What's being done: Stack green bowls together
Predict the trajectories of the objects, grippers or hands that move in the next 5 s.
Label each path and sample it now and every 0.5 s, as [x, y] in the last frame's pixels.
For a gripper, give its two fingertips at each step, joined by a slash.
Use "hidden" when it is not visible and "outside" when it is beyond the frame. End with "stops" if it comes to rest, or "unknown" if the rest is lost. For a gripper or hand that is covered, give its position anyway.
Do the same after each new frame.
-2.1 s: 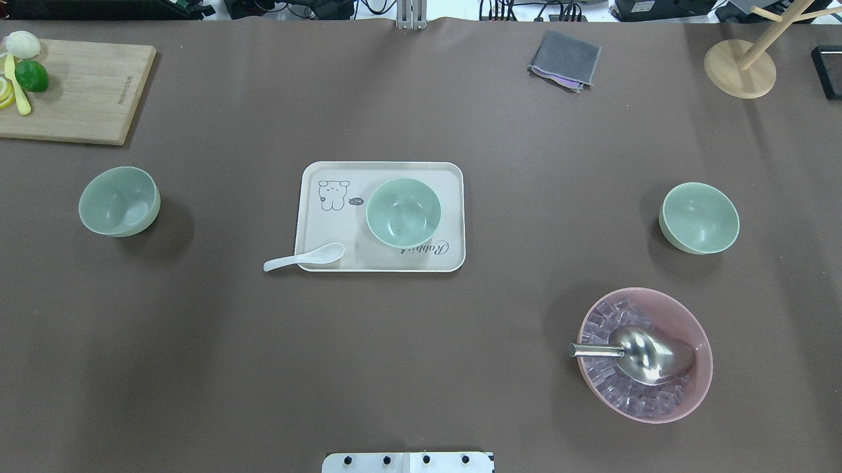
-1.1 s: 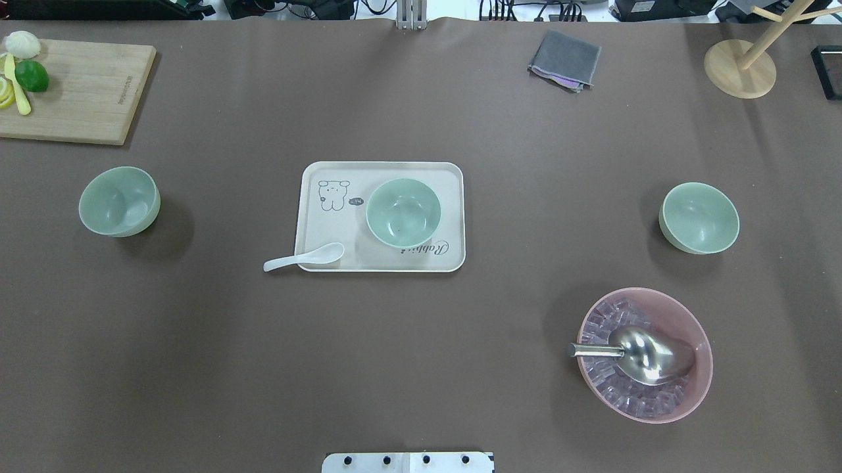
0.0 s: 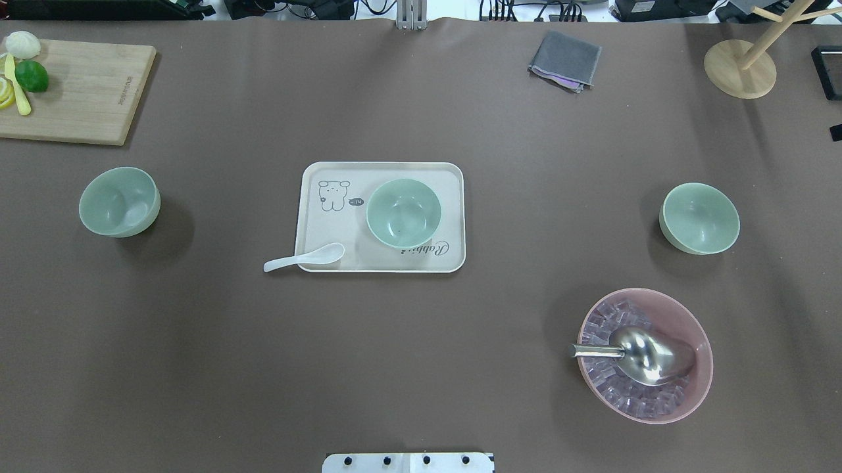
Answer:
light green bowl: [120, 202] [120, 202] [120, 202] [120, 202] [120, 202] [120, 202] [120, 202] [124, 200] [145, 187] [205, 165] [286, 159]
robot's left gripper: outside outside/[2, 143] [9, 159]/[55, 166] [45, 177]/[88, 184] [67, 188]/[100, 196] [80, 192]/[98, 196] [84, 193]/[95, 196] [90, 193]/[92, 194] [112, 179]/[114, 179] [168, 151]/[170, 151] [249, 151]/[251, 151]
robot's right gripper: [835, 134]/outside [747, 162]/[794, 155] [721, 180]/[770, 178] stops

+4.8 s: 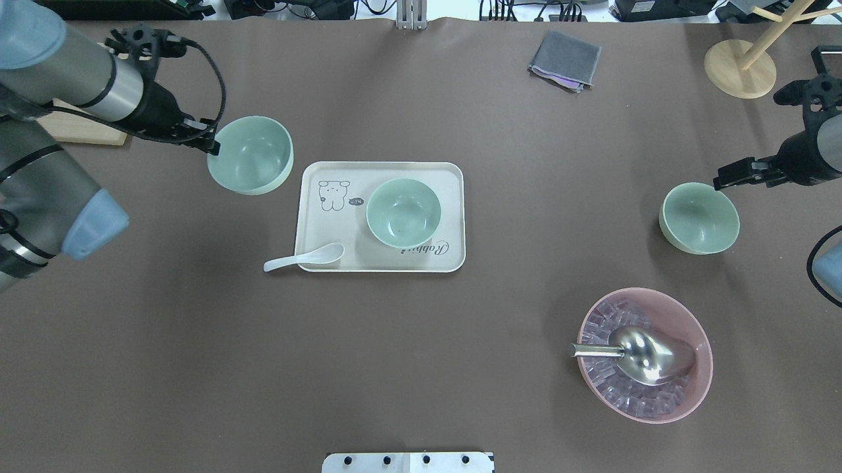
light green bowl: [250, 155] [320, 170] [374, 193] [403, 206] stops
robot's left gripper: [214, 149]/[216, 149] [298, 168]/[300, 168] [356, 196]/[358, 196] [365, 206]/[367, 206] [364, 207]/[366, 207] [366, 206]/[368, 206] [368, 202]/[370, 202] [367, 203]/[369, 203] [367, 205]/[369, 205] [360, 206]/[379, 206] [318, 184]/[368, 185]

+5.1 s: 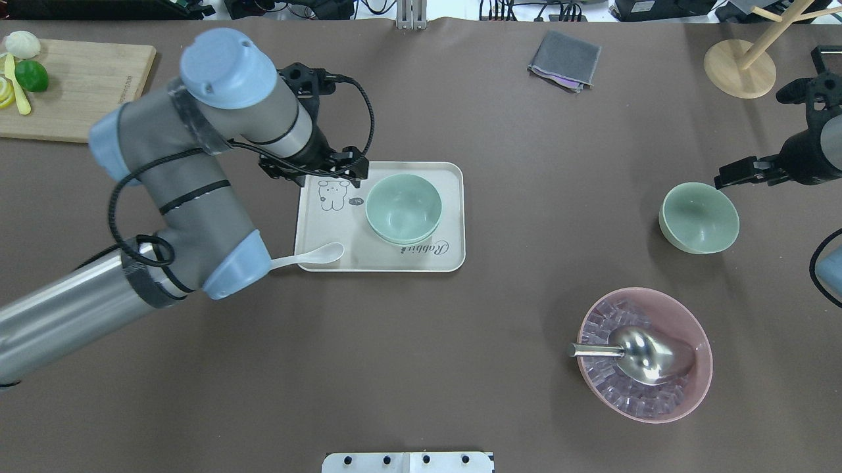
light green bowl: [699, 218] [699, 218] [699, 218] [699, 218] [699, 218] [699, 219] [699, 224] [685, 210] [648, 168] [567, 161] [488, 171]
robot's left gripper: [303, 180]/[354, 182] [147, 132]/[197, 151] [75, 116]/[125, 141] [73, 114]/[124, 139] [73, 114]/[124, 139] [73, 114]/[124, 139] [74, 114]/[125, 139] [66, 111]/[118, 134] outside/[48, 158] outside outside
robot's right gripper: [718, 183]/[767, 180] [729, 200]/[778, 197] [721, 222]/[768, 217] [724, 226]/[765, 222] [724, 221]/[744, 219] [726, 221]/[740, 219] [731, 220]/[733, 220] [717, 204]/[720, 203] [687, 166]/[689, 165] [603, 158]/[605, 158] [529, 174]/[532, 175]

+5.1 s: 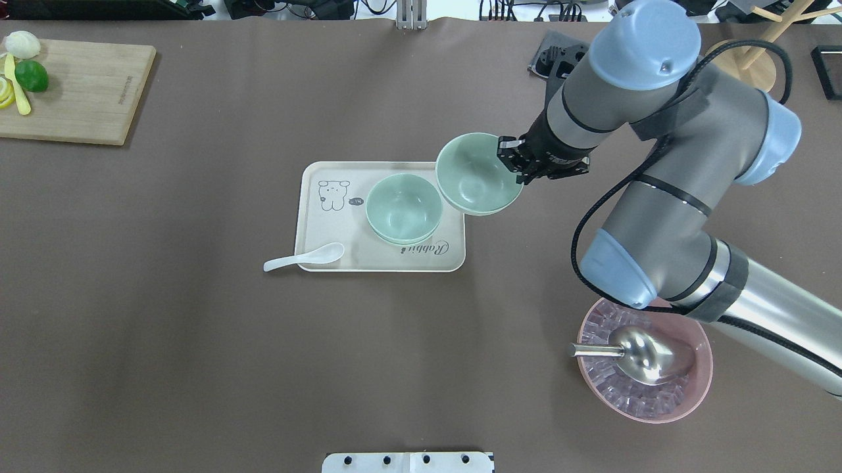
light green bowl: [479, 173] [414, 193] [403, 199] [399, 202] [395, 205] [398, 201] stops
robot's right gripper: [520, 177]/[523, 178] [454, 201]/[456, 202] [430, 210]/[433, 211] [431, 213]/[433, 213] [435, 211]/[437, 211] [437, 207]/[439, 208] [439, 205]/[442, 206] [441, 207]/[443, 207] [440, 208]/[442, 209] [428, 204]/[451, 209] [416, 190]/[468, 199]

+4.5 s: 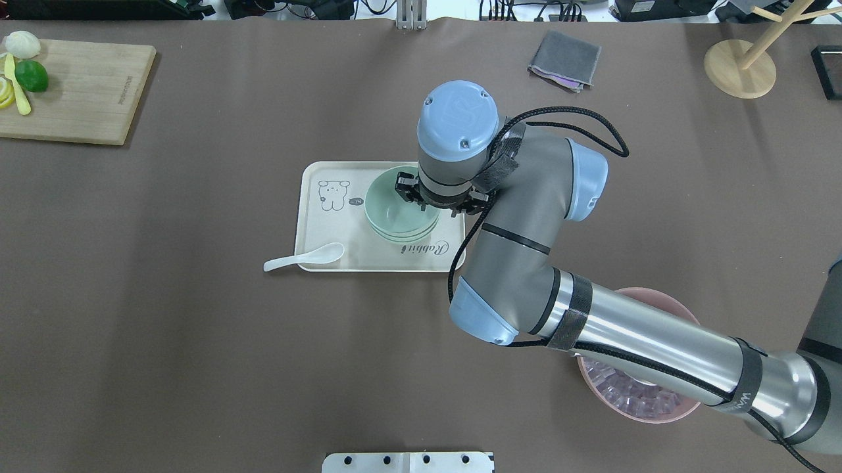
robot's right gripper: [428, 204]/[451, 209] [416, 190]/[468, 199] [476, 170]/[530, 175] [595, 143]/[649, 136] [774, 180]/[830, 163] outside outside outside outside outside outside

